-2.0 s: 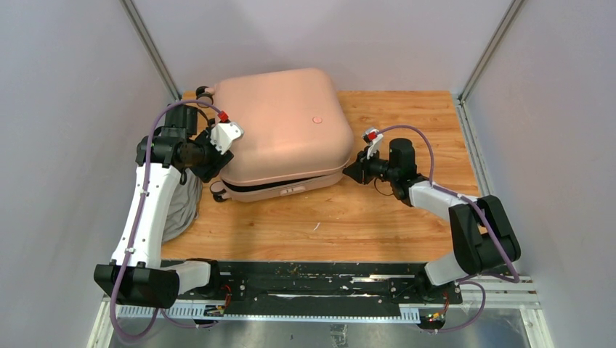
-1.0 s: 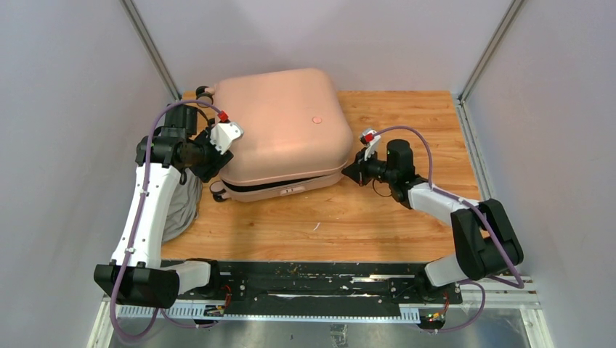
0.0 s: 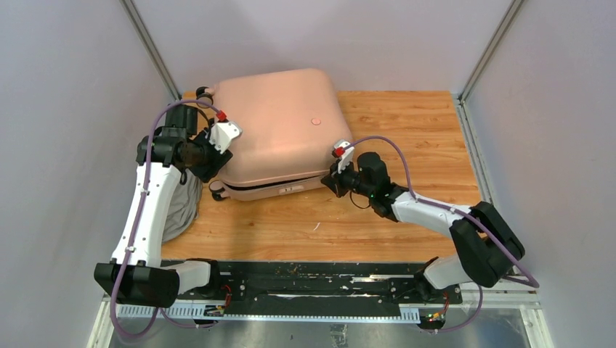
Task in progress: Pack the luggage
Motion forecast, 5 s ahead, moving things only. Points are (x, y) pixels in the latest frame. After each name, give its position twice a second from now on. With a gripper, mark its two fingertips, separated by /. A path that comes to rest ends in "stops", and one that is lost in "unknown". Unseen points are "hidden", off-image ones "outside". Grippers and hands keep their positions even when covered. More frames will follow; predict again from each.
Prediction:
pink hard-shell suitcase: (279, 135) (284, 136) (289, 137) (290, 137) stops
robot's left gripper: (207, 162)/(218, 174) (218, 172)/(228, 184) (238, 186)/(247, 198) (241, 186)/(250, 199) (246, 186)/(254, 199) (247, 185)/(255, 199) (247, 186)/(255, 200) (253, 188)/(261, 202) stops
robot's right gripper: (320, 181)/(320, 181) (318, 183)/(319, 182) (342, 178)/(353, 173) (331, 180)/(341, 174) (337, 171)/(338, 171) (340, 173)/(340, 173) (335, 177)/(335, 177) (302, 195)/(302, 195) (329, 173)/(342, 166) (327, 183)/(337, 177) (326, 179)/(331, 176)

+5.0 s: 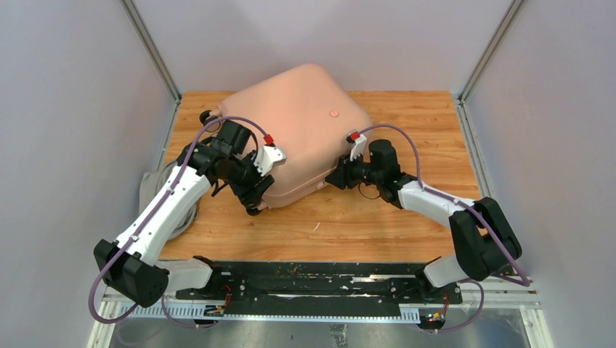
robot's left gripper: (253, 187)/(261, 201) (253, 187)/(261, 201) (253, 187)/(261, 202) (254, 188)/(262, 203) (261, 190)/(268, 205) (244, 136)/(262, 160) (206, 114)/(228, 128) (216, 121)/(224, 128) (211, 132)/(218, 141) (203, 149)/(212, 156) (203, 150)/(213, 156)
robot's right gripper: (326, 179)/(330, 176) (328, 178)/(328, 178) (320, 183)/(320, 183) (303, 194)/(303, 194) (291, 204)/(294, 201) (333, 188)/(344, 186) (333, 187)/(344, 187) (334, 189)/(344, 189) (334, 171)/(345, 171) (339, 182)/(354, 177) (326, 203)/(334, 193)

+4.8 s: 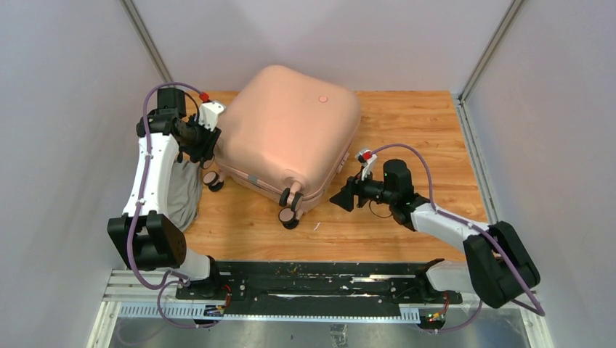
robot's left gripper: (203, 150)/(213, 156) (203, 150)/(213, 156) (203, 150)/(213, 156) (203, 151)/(213, 157) (202, 152)/(212, 158) (202, 154)/(212, 160) (208, 161)/(218, 167) stops
robot's right gripper: (330, 199)/(340, 190) (320, 198)/(325, 190) (321, 194)/(323, 192) (322, 193)/(322, 193) (312, 206)/(312, 206) (305, 221)/(310, 214) (336, 190)/(345, 189) (335, 174)/(346, 172) (352, 167)/(373, 171) (352, 171)/(365, 183) (358, 180)/(380, 188)

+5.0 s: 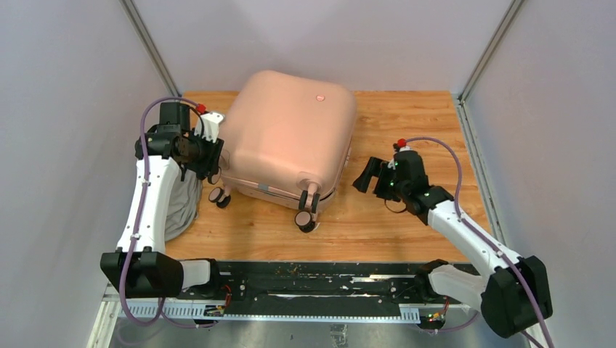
pink hard-shell suitcase: (287, 141) (287, 141) (287, 141) (286, 141) (286, 141) (287, 142) (286, 149) (281, 152) (279, 152) stops
robot's left gripper: (207, 165)/(218, 170) (207, 165)/(218, 170) (207, 166)/(218, 170) (205, 164)/(216, 168) (203, 161)/(215, 166) (204, 163)/(215, 167) (205, 167)/(216, 172) (202, 179)/(214, 187) (205, 173)/(225, 197) (251, 168)/(254, 203) (307, 181)/(285, 206)
robot's right gripper: (356, 182)/(379, 189) (340, 199)/(359, 197) (330, 198)/(340, 194) (327, 195)/(332, 193) (330, 194)/(330, 194) (328, 197)/(328, 197) (326, 207)/(326, 207) stops

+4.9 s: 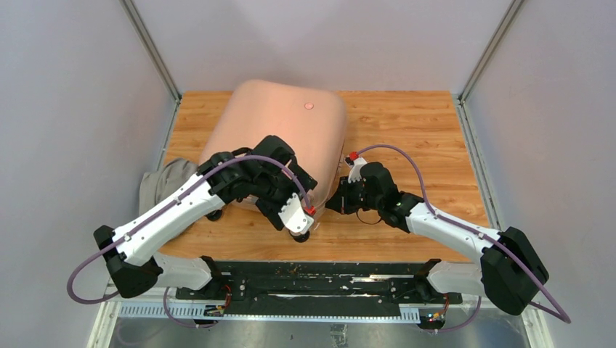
pink hard-shell suitcase: (276, 152) (276, 152) (276, 152) (277, 150) (277, 148) (277, 146) (275, 145) (273, 144) (273, 143) stops
robot's left gripper: (306, 179)/(285, 206) (319, 201)/(294, 210) (316, 207)/(299, 211) (323, 195)/(310, 202) (325, 192)/(313, 199) (329, 184)/(318, 192) (323, 182)/(311, 190) (321, 180)/(309, 188) (320, 179)/(308, 187) (317, 177)/(305, 184) (313, 173)/(301, 180)
robot's right gripper: (326, 204)/(326, 204) (327, 204)/(327, 204) (329, 204)/(329, 204) (334, 199)/(334, 199) (334, 197)/(334, 197) (329, 207)/(329, 207) (348, 187)/(357, 185) (335, 197)/(347, 190) (325, 192)/(332, 186) (323, 189)/(327, 184) (324, 183)/(324, 182)

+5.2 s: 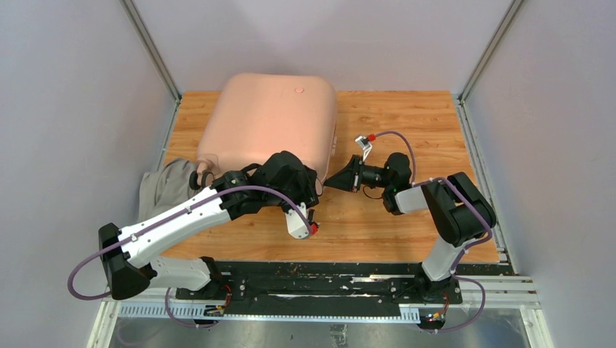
robot's left gripper: (312, 172)/(301, 180) (312, 173)/(301, 181) (312, 142)/(312, 142) (315, 168)/(298, 177) (319, 184)/(307, 189) (316, 184)/(307, 188) (315, 181)/(306, 186) (313, 183)/(312, 184) (327, 185)/(300, 198) (325, 186)/(312, 193) (321, 188)/(308, 195)
robot's right gripper: (324, 182)/(324, 182) (327, 182)/(327, 182) (328, 186)/(328, 186) (330, 195)/(341, 186) (333, 193)/(341, 187) (328, 189)/(331, 186) (328, 187)/(328, 186) (329, 187)/(329, 187) (331, 190)/(333, 188) (332, 194)/(336, 192) (334, 186)/(338, 183)

